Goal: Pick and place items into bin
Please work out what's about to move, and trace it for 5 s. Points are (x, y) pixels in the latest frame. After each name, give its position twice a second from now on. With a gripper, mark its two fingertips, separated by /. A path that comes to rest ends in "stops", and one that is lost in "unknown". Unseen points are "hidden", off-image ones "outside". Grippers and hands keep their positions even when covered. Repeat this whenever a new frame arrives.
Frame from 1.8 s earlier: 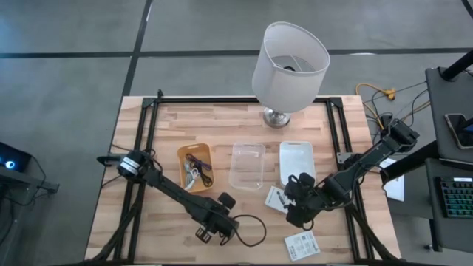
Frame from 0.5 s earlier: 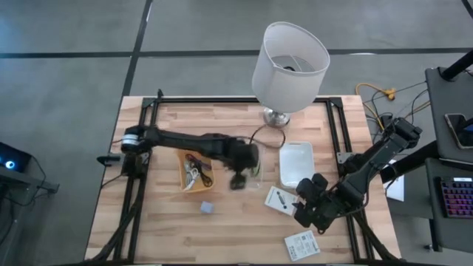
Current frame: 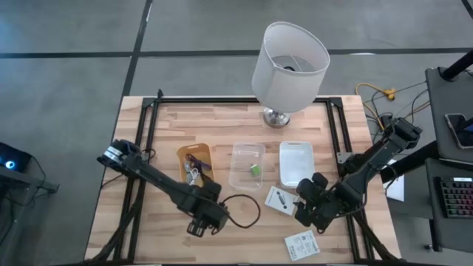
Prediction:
robot's left gripper: (214, 205)/(209, 218) (210, 204)/(207, 217) (211, 202)/(208, 219) (208, 201)/(202, 217) (211, 205)/(207, 218) (209, 207)/(206, 215) (212, 206)/(209, 214) (238, 183)/(237, 193) (246, 161)/(246, 170) (245, 163)/(246, 177) (247, 199)/(245, 210)
robot's right gripper: (294, 203)/(298, 194) (290, 205)/(294, 196) (289, 203)/(293, 194) (289, 204)/(293, 195) (289, 204)/(293, 195) (289, 204)/(293, 195) (289, 203)/(293, 195) (289, 203)/(293, 195) (293, 210)/(297, 201) (294, 211)/(298, 203) (310, 225)/(312, 217)

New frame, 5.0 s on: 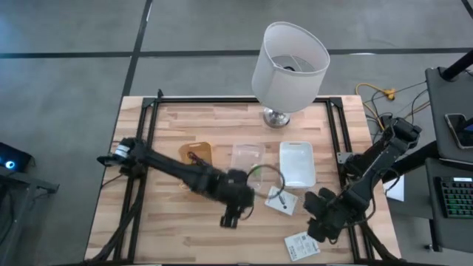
flat white product box: (302, 245) (302, 245) (299, 244) (292, 239) (272, 225) (265, 224) (265, 225) (258, 225) stops
robot's left gripper: (248, 196)/(246, 208) (267, 226)/(267, 226) (277, 230)/(277, 230) (271, 236)/(271, 236) (255, 220)/(255, 220) (251, 227)/(251, 227) (253, 227)/(253, 227) (249, 228)/(249, 228) (254, 242)/(254, 242) (248, 242)/(248, 242) (252, 245)/(252, 245)
robot's right gripper: (308, 223)/(311, 215) (326, 236)/(326, 234) (324, 246)/(324, 246) (305, 250)/(305, 250) (284, 231)/(284, 231) (282, 223)/(282, 221) (278, 225)/(279, 222) (268, 223)/(269, 218) (260, 212)/(260, 208) (263, 209)/(263, 208) (261, 216)/(261, 215)

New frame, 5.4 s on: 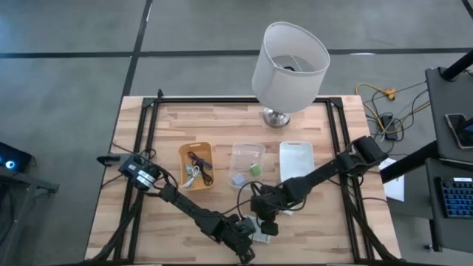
flat white product box: (258, 230) (260, 236) (265, 240) (267, 240) (268, 240) (267, 241) (262, 241) (256, 241) stops
robot's right gripper: (260, 220)/(260, 219) (258, 238)/(258, 237) (266, 226)/(265, 225) (290, 237)/(289, 230) (285, 248)/(284, 241) (280, 247)/(280, 242) (277, 245)/(277, 239) (280, 243)/(280, 237) (270, 240)/(271, 231) (257, 244)/(264, 238) (255, 246)/(262, 240)

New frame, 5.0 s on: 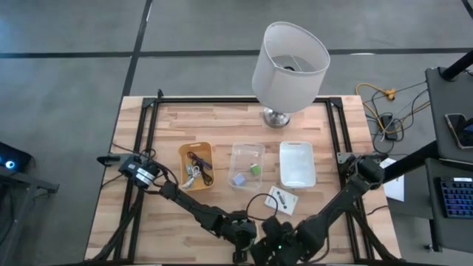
flat white product box: (254, 244) (255, 244) (255, 244) (254, 243) (254, 243) (254, 244) (267, 238) (284, 205) (299, 159) (295, 162) (293, 165)
robot's left gripper: (253, 243)/(253, 243) (254, 242)/(254, 242) (254, 243)/(254, 243) (254, 243)/(254, 243) (254, 244)/(254, 244) (251, 240)/(251, 240) (251, 231)/(251, 231) (246, 221)/(246, 221) (233, 210)/(233, 210) (236, 204)/(236, 204) (239, 196)/(239, 196)
robot's right gripper: (255, 246)/(262, 240) (257, 253)/(264, 246) (259, 256)/(265, 248) (254, 259)/(261, 251) (252, 252)/(260, 246) (259, 249)/(261, 247) (270, 249)/(271, 248) (287, 220)/(288, 219) (301, 168)/(302, 168) (298, 167)/(299, 167) (292, 169)/(295, 170)

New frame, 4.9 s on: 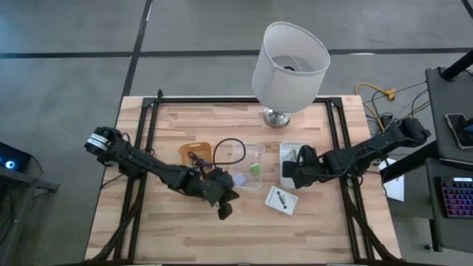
flat white product box: (282, 200) (282, 200) (282, 200) (282, 200) (282, 200) (281, 204) (278, 218) (278, 218) (275, 219) (268, 223) (265, 223)
robot's left gripper: (239, 195)/(239, 195) (239, 196)/(239, 196) (239, 196)/(239, 196) (239, 196)/(239, 196) (235, 198)/(235, 198) (235, 201)/(235, 201) (236, 201)/(236, 201) (238, 212)/(238, 212) (251, 229)/(251, 229) (243, 221)/(243, 221) (244, 219)/(244, 219)
robot's right gripper: (292, 170)/(294, 170) (296, 171)/(303, 171) (293, 183)/(299, 180) (287, 204)/(287, 204) (286, 207)/(286, 207) (287, 209)/(287, 209) (271, 224)/(271, 224) (297, 215)/(297, 215) (297, 212)/(297, 212) (275, 222)/(275, 222) (272, 215)/(272, 215)

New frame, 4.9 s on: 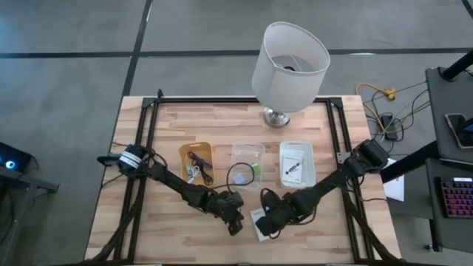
flat white product box: (265, 223) (265, 223) (265, 224) (264, 225) (260, 226) (256, 228) (253, 229) stops
robot's left gripper: (243, 218)/(243, 218) (247, 217)/(247, 217) (251, 218)/(251, 218) (251, 218)/(251, 218) (254, 220)/(254, 220) (246, 224)/(246, 224) (243, 219)/(243, 219) (236, 226)/(236, 226) (239, 228)/(239, 228) stops
robot's right gripper: (267, 216)/(267, 216) (275, 218)/(275, 218) (268, 223)/(268, 223) (277, 216)/(277, 216) (272, 222)/(272, 222) (272, 221)/(272, 221) (268, 220)/(269, 219) (266, 221)/(267, 220) (264, 221)/(266, 220) (266, 225)/(267, 224) (260, 227)/(261, 226)

